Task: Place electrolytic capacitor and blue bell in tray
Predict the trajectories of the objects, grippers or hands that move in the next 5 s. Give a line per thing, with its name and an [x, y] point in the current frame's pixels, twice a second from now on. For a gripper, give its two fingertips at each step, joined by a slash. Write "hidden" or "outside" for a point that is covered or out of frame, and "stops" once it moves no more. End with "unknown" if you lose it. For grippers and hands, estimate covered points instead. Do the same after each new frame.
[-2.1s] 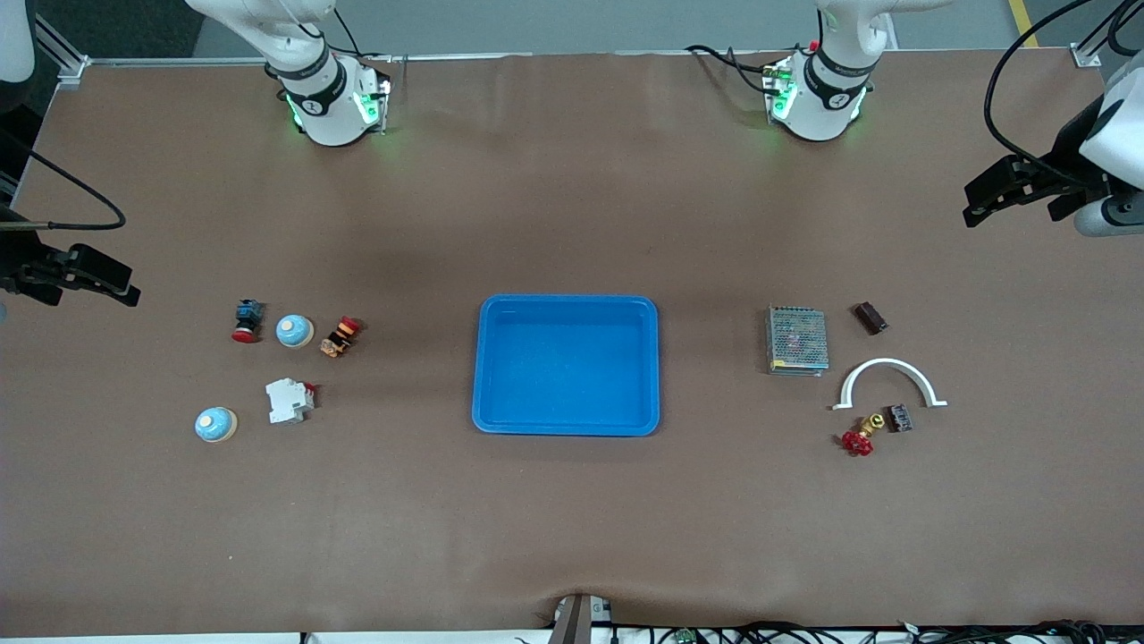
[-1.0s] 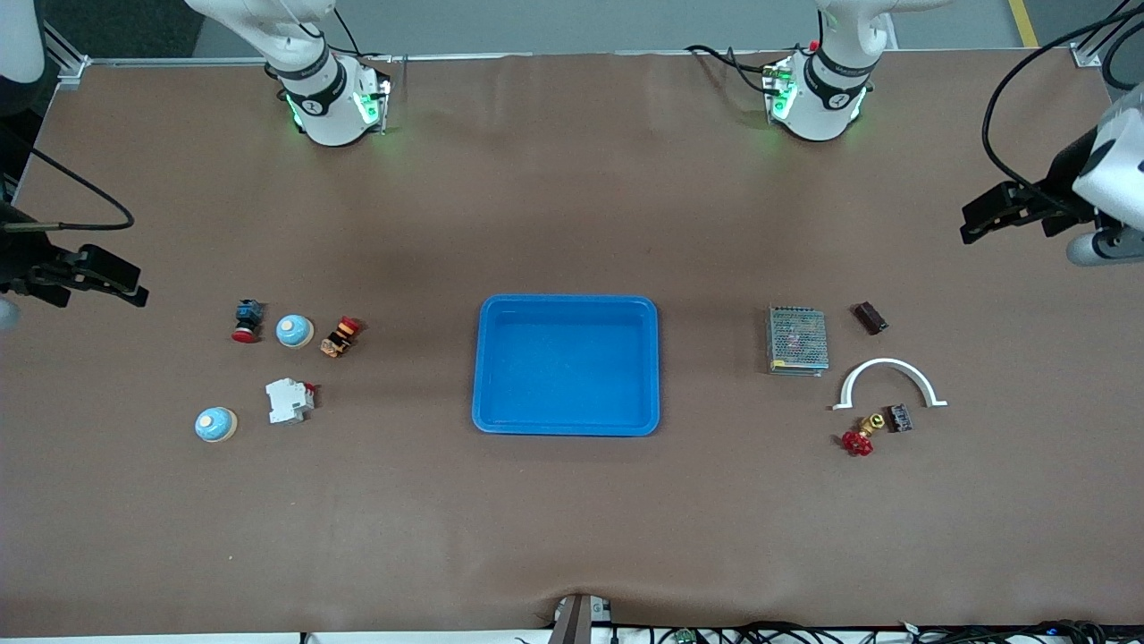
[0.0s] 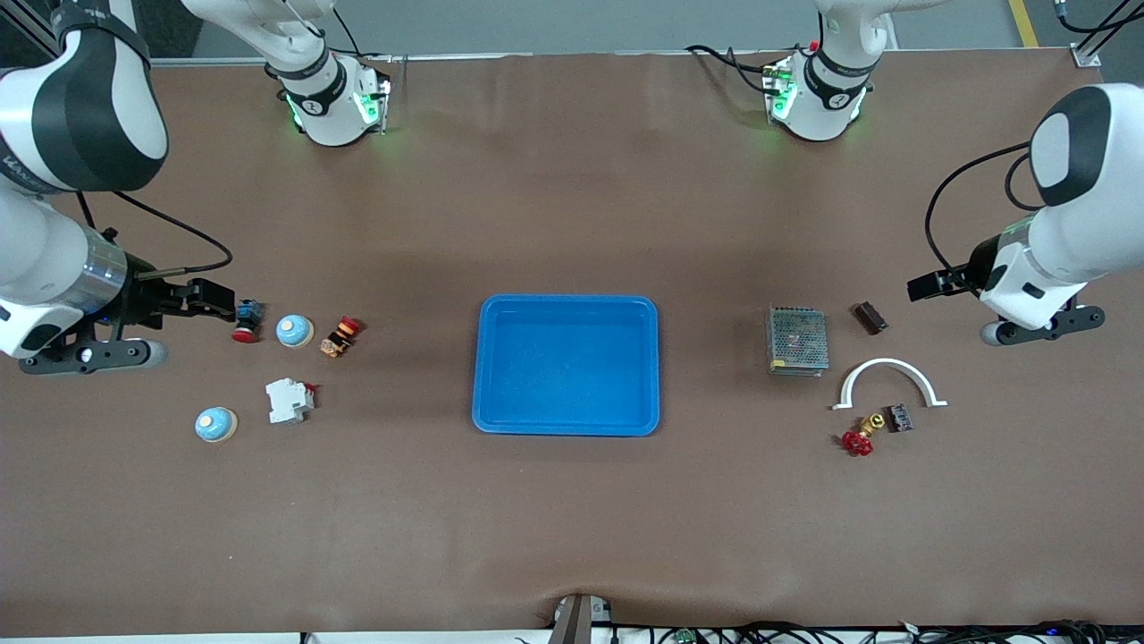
long black electrolytic capacitor: [870, 317] [870, 317] [870, 317] [870, 317] [870, 317] [871, 317] [877, 318] [881, 322] [856, 322] [822, 324] [822, 324]
robot's left gripper: [913, 296]/[969, 283] [893, 303]/[943, 286] [872, 304]/[916, 285] [868, 313]/[908, 293] [865, 320]/[899, 302] [862, 323]/[886, 310] [871, 324]/[884, 317] [876, 329]/[890, 322] [844, 328]/[858, 321] [812, 331]/[827, 324] [812, 332]/[827, 325]
robot's right gripper: [164, 322]/[231, 315] [175, 329]/[239, 322] [191, 329]/[253, 322] [170, 369]/[226, 334] [143, 413]/[185, 365] [167, 426]/[200, 380] [185, 433]/[216, 389] [190, 436]/[221, 393] [193, 440]/[223, 398] [201, 443]/[231, 402] [203, 443]/[233, 403]

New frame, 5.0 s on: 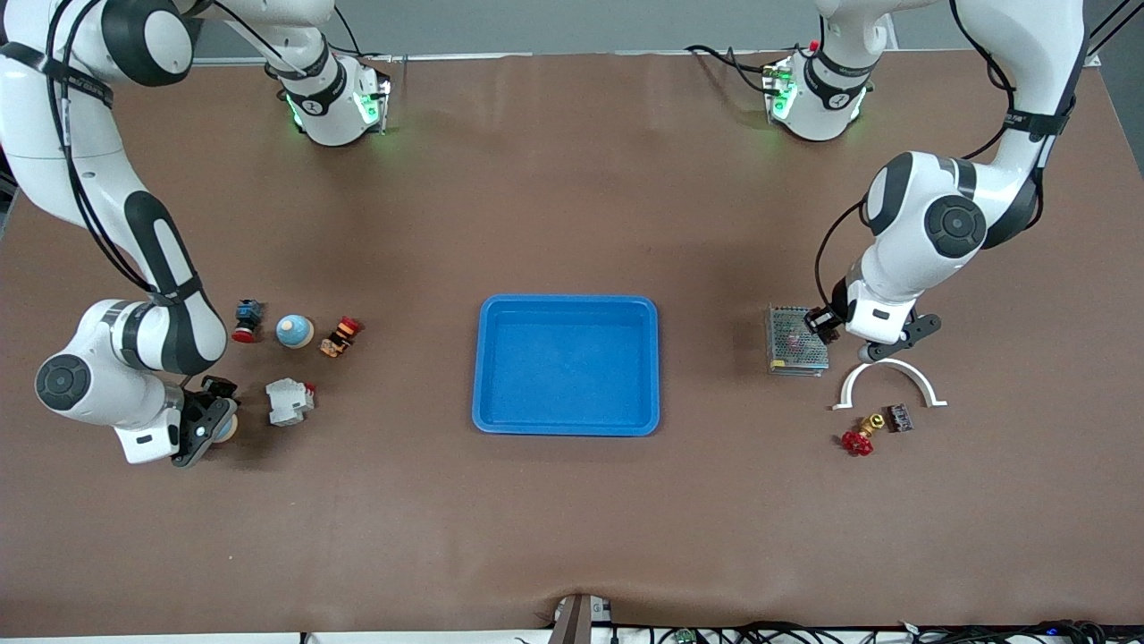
blue bell: [218, 424] [216, 426] [211, 427] [226, 417] [285, 389] [367, 362] hidden hidden hidden hidden hidden
long black electrolytic capacitor: [822, 324] [824, 322] [825, 321] [831, 319] [837, 319] [821, 318] [780, 317] [720, 327] [675, 346] [656, 358] [655, 368]
robot's left gripper: [812, 332]/[827, 325] [814, 328]/[829, 321] [814, 327]/[829, 320] [819, 326]/[834, 318] [829, 327]/[844, 318] [816, 326]/[832, 318] [772, 322]/[788, 313] [714, 332]/[727, 321] [670, 350]/[682, 337] [650, 362]/[661, 349] [646, 370]/[657, 357]
robot's right gripper: [203, 443]/[233, 403] [206, 441]/[227, 413] [202, 437]/[223, 408] [211, 435]/[235, 407] [263, 394]/[294, 373] [346, 361]/[382, 348] [417, 345]/[454, 340] [481, 332]/[515, 331] [497, 338]/[531, 337] stops

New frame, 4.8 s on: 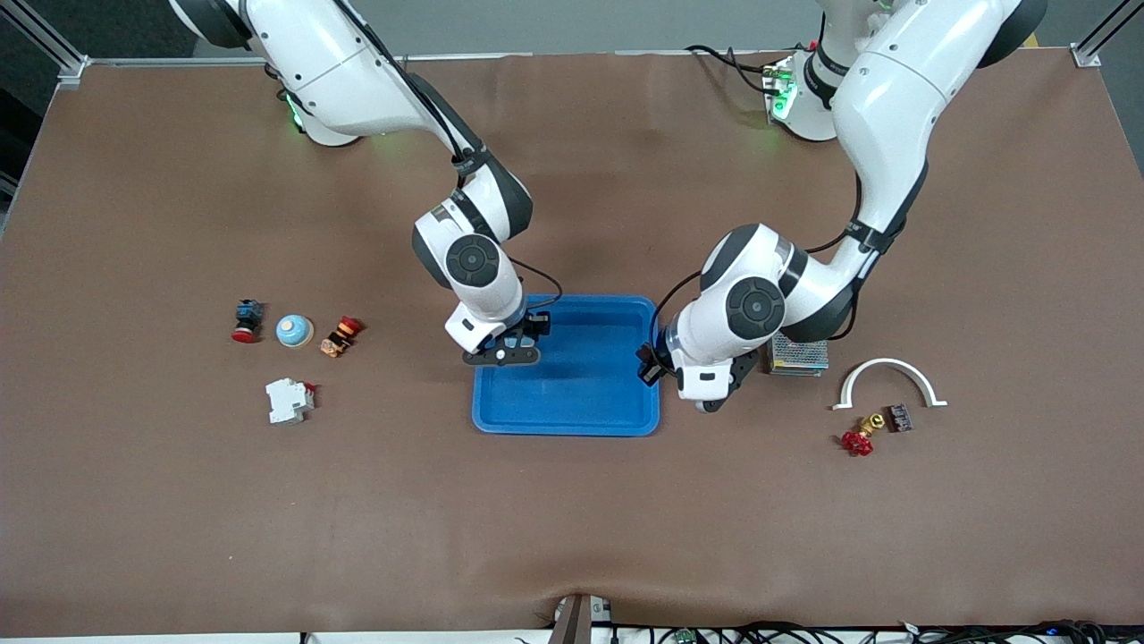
long black electrolytic capacitor: [652, 363] [657, 373] [646, 374] [625, 371] [617, 372] stops
robot's left gripper: [646, 367]/[656, 354] [648, 375]/[658, 363] [642, 380]/[653, 367] [620, 372]/[631, 361] [614, 370]/[625, 359] [612, 388]/[638, 362] [712, 424]/[746, 385] [772, 425]/[810, 388] [826, 432]/[869, 401] [855, 433]/[900, 405] [905, 433]/[951, 406]
robot's right gripper: [503, 337]/[534, 336] [508, 335]/[539, 334] [507, 335]/[543, 332] [504, 325]/[549, 323] [482, 306]/[531, 302] [401, 302]/[454, 285] [298, 312]/[348, 283] [261, 328]/[304, 295] [247, 335]/[284, 299] [264, 339]/[299, 304] [270, 345]/[303, 311]

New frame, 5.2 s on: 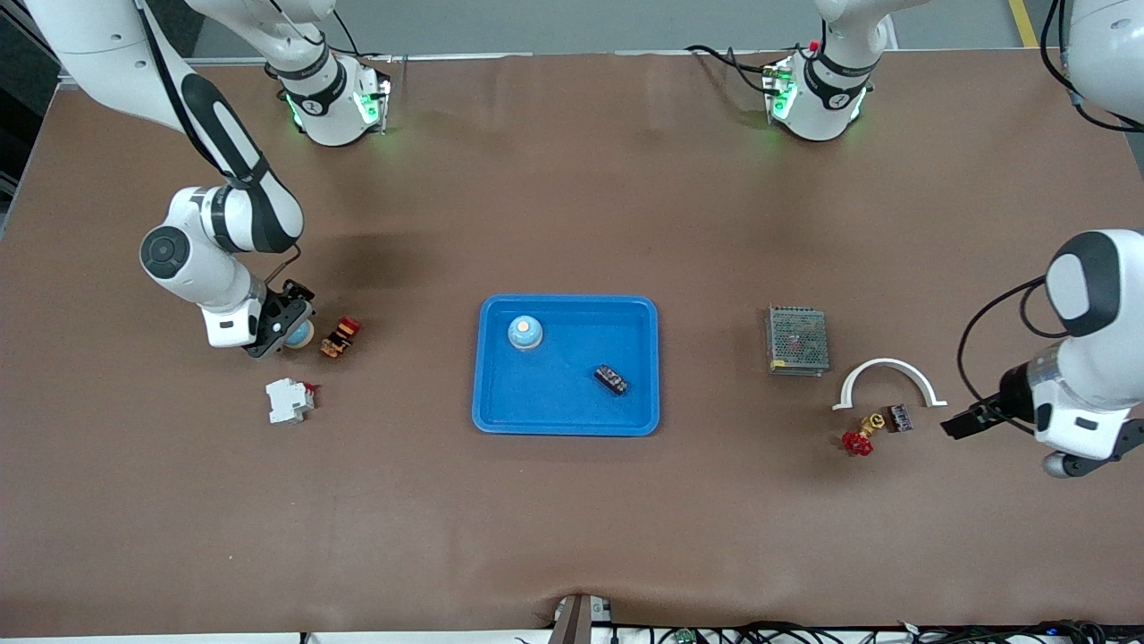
short black electrolytic capacitor: [899, 417] [899, 417] [899, 417] [900, 417] [903, 420] [886, 423] [831, 419] [748, 404] [683, 388] [631, 378] [621, 373]
robot's left gripper: [950, 428]/[996, 403] [940, 422]/[984, 399] [901, 419]/[935, 401] [890, 420]/[917, 408] [896, 420]/[911, 413] [887, 427]/[903, 421] [832, 422]/[848, 414] [754, 405]/[769, 396] [691, 390]/[706, 379] [631, 381]/[643, 369] [621, 369]/[631, 357]
robot's right gripper: [276, 346]/[308, 313] [280, 346]/[311, 313] [280, 346]/[312, 313] [278, 345]/[310, 312] [283, 344]/[306, 321] [284, 344]/[306, 322] [278, 348]/[300, 323] [269, 352]/[292, 326] [306, 360]/[337, 336] [381, 353]/[416, 336] [435, 361]/[469, 349]

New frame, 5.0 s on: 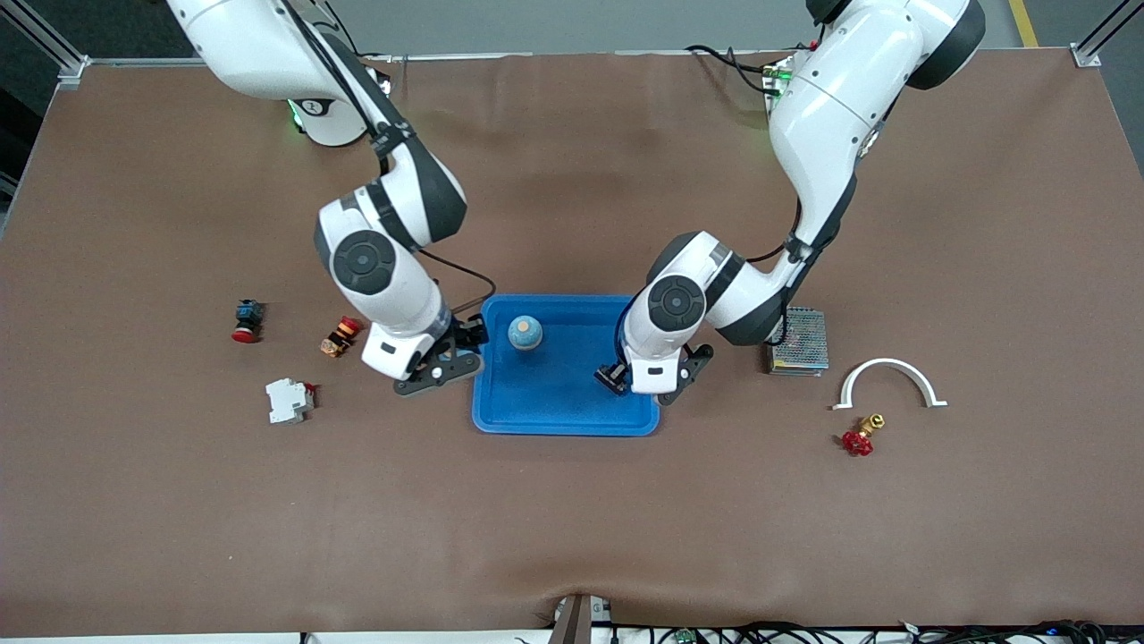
robot's left gripper: [622, 368]/[632, 356] [625, 357]/[635, 345] [619, 363]/[641, 336] [672, 414]/[709, 380] [767, 449]/[809, 415] [820, 445]/[866, 411] [877, 437]/[929, 407] [909, 403]/[970, 379] [950, 392]/[1014, 372] [984, 365]/[1053, 348] [992, 313]/[1068, 301]
robot's right gripper: [439, 362]/[474, 350] [479, 366]/[511, 355] [499, 368]/[531, 357] [505, 375]/[536, 364] [506, 378]/[537, 367] [507, 378]/[537, 367] [509, 378]/[539, 367] [500, 382]/[544, 366] [497, 376]/[543, 360] [468, 334]/[520, 317] [411, 276]/[469, 260]

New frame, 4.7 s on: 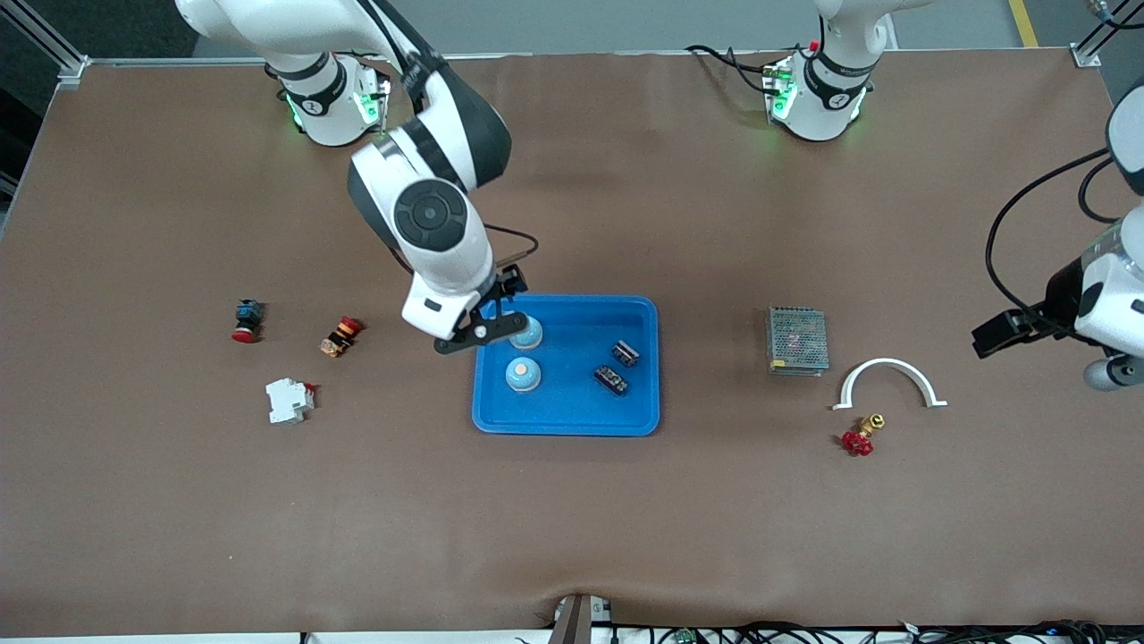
robot's left gripper: [981, 351]/[1049, 334] [985, 287]/[1063, 276] [957, 241]/[1030, 232] [961, 226]/[1034, 217] [931, 237]/[1003, 231] [935, 233]/[1007, 226] [938, 233]/[1011, 226] [939, 234]/[1012, 226] [942, 233]/[1015, 225] [938, 226]/[1012, 219] [955, 221]/[1031, 215]
robot's right gripper: [454, 315]/[507, 298] [373, 261]/[435, 247] [253, 229]/[320, 220] [157, 239]/[223, 234] [114, 263]/[183, 261] [96, 289]/[165, 289] [107, 266]/[175, 265] [99, 263]/[168, 262] stops

